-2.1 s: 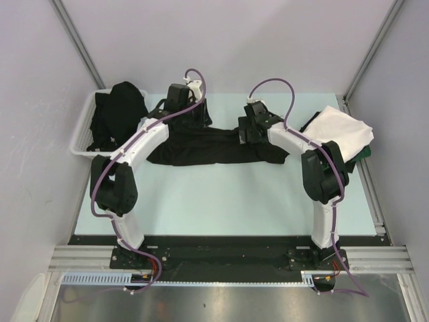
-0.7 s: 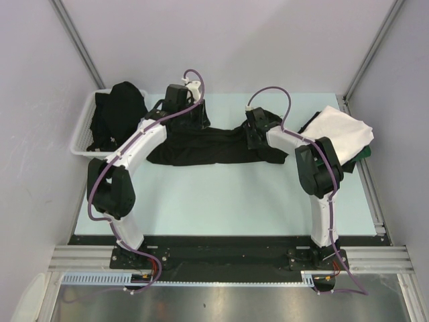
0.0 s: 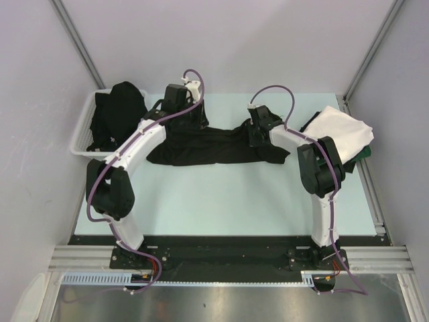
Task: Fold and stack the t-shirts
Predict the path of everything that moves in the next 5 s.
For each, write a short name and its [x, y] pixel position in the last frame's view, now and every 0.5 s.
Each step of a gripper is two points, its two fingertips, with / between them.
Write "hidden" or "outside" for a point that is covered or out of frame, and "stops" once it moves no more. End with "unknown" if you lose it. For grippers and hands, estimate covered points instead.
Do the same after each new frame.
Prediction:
black t-shirt with white lettering: [219, 144] [221, 142] [223, 141] [223, 139] [224, 137] stops
robot's left gripper: [204, 122]/[208, 123] [198, 121]/[202, 121] [187, 122]/[192, 122] [178, 117]/[184, 117] [177, 114]/[184, 113] [168, 113]/[175, 110] [170, 112]/[176, 108] [166, 108]/[171, 104] [166, 109]/[172, 105] [168, 115]/[173, 111] [173, 114]/[173, 114]
robot's right gripper: [253, 144]/[253, 144] [267, 113]/[267, 113] [278, 99]/[278, 99] [288, 91]/[288, 91] [297, 78]/[297, 78] [294, 87]/[294, 87] [293, 92]/[293, 92] [294, 92]/[294, 92] [294, 92]/[294, 92] [295, 90]/[295, 90] [297, 88]/[297, 88]

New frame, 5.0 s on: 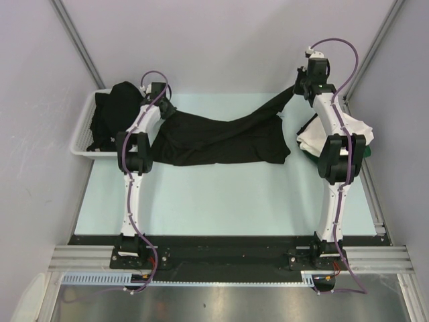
black t-shirt with white lettering: [223, 135] [223, 133] [220, 126] [222, 127] [222, 129] [223, 136] [225, 140] stops
robot's left gripper: [173, 114]/[173, 114] [170, 109]/[170, 109] [159, 83]/[159, 83] [160, 91]/[160, 91] [153, 95]/[153, 95] [150, 110]/[150, 110] [149, 120]/[149, 120] [146, 130]/[146, 130] [145, 138]/[145, 138] [148, 143]/[148, 143] [141, 137]/[144, 136]
robot's right gripper: [297, 88]/[297, 88] [300, 82]/[300, 82] [301, 77]/[301, 77] [303, 79]/[303, 79] [303, 93]/[303, 93] [297, 111]/[297, 111] [293, 129]/[293, 129] [295, 137]/[295, 137] [297, 140]/[297, 140] [291, 149]/[291, 149] [283, 138]/[292, 143]

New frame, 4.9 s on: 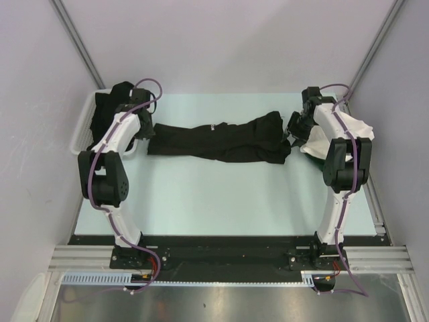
robot's left gripper: [143, 139]/[145, 138] [140, 131]/[144, 131] [149, 133]/[153, 133] [147, 134]/[151, 134] [146, 135]/[150, 134] [146, 134]/[149, 134] [146, 137]/[149, 136] stops
robot's right gripper: [283, 142]/[292, 146] [282, 125]/[297, 133] [264, 130]/[283, 138] [247, 142]/[268, 140] [265, 150]/[279, 149] [269, 153]/[271, 152] [269, 158]/[269, 158] [263, 161]/[263, 161] [255, 172]/[276, 171] [260, 140]/[282, 139] [270, 139]/[290, 141]

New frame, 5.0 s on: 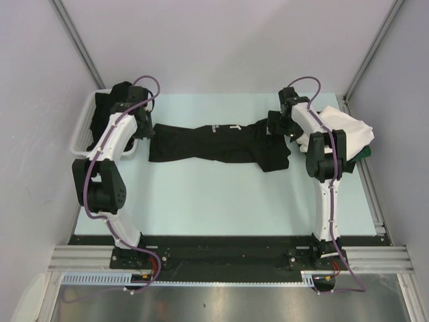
black t-shirt with white lettering: [223, 143] [223, 142] [224, 139] [225, 136] [226, 131] [226, 126] stops
robot's left gripper: [144, 138]/[147, 138] [142, 137]/[146, 137] [141, 137]/[145, 137] [143, 136]/[146, 136] [144, 142]/[148, 142] [146, 148]/[150, 148] [155, 148]/[160, 148] [164, 141]/[174, 141] [155, 137]/[171, 136] [156, 140]/[170, 139] [156, 142]/[169, 140]
robot's right gripper: [270, 139]/[290, 141] [276, 140]/[281, 141] [278, 138]/[278, 138] [275, 125]/[275, 125] [271, 105]/[271, 106] [265, 99]/[276, 101] [269, 102]/[286, 107] [282, 65]/[302, 69] [277, 82]/[297, 87] [282, 86]/[301, 91] [285, 87]/[304, 93]

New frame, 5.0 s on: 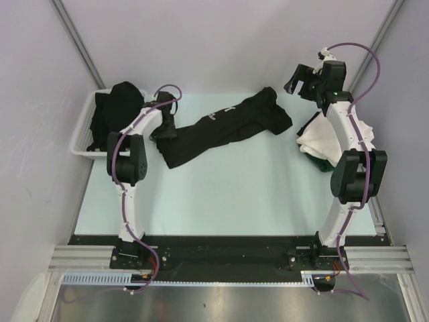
black t-shirt with white lettering: [227, 126] [227, 126] [227, 126] [226, 127] [225, 129] [224, 139] [222, 151] [221, 158] stops
robot's left gripper: [156, 142]/[169, 140] [157, 144]/[170, 142] [159, 145]/[169, 143] [166, 144]/[166, 144] [167, 153]/[167, 153] [177, 179]/[177, 179] [186, 200]/[186, 200] [181, 211]/[184, 211] [175, 207]/[181, 208] [167, 206]/[174, 206] [165, 205]/[172, 206]
robot's right gripper: [286, 87]/[304, 93] [289, 85]/[308, 92] [293, 83]/[312, 90] [295, 82]/[315, 89] [294, 80]/[313, 88] [298, 79]/[316, 88] [297, 85]/[314, 94] [290, 86]/[308, 95] [267, 89]/[286, 92] [258, 93]/[278, 94] [261, 92]/[282, 92]

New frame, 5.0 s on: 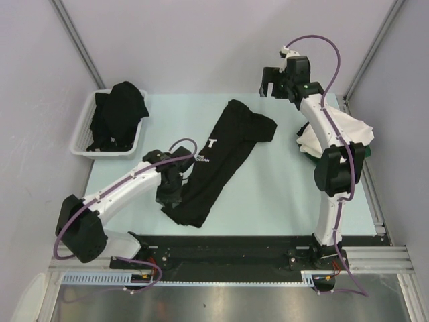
black t-shirt with white lettering: [220, 160] [220, 160] [220, 160] [220, 160] [219, 160] [218, 159] [215, 158] [218, 150] stops
robot's left gripper: [166, 204]/[173, 205] [180, 168]/[193, 169] [178, 160]/[192, 160] [177, 156]/[191, 157] [175, 157]/[189, 158] [172, 160]/[186, 161] [170, 161]/[184, 162] [171, 164]/[185, 165] [171, 182]/[186, 183] [177, 178]/[177, 178] [180, 192]/[180, 192]
robot's right gripper: [261, 92]/[281, 92] [259, 105]/[277, 109] [255, 115]/[272, 118] [253, 120]/[270, 123] [255, 121]/[261, 122] [249, 119]/[250, 119] [241, 112]/[242, 112] [245, 102]/[245, 102] [241, 97]/[253, 101] [259, 84]/[273, 88] [260, 101]/[276, 104]

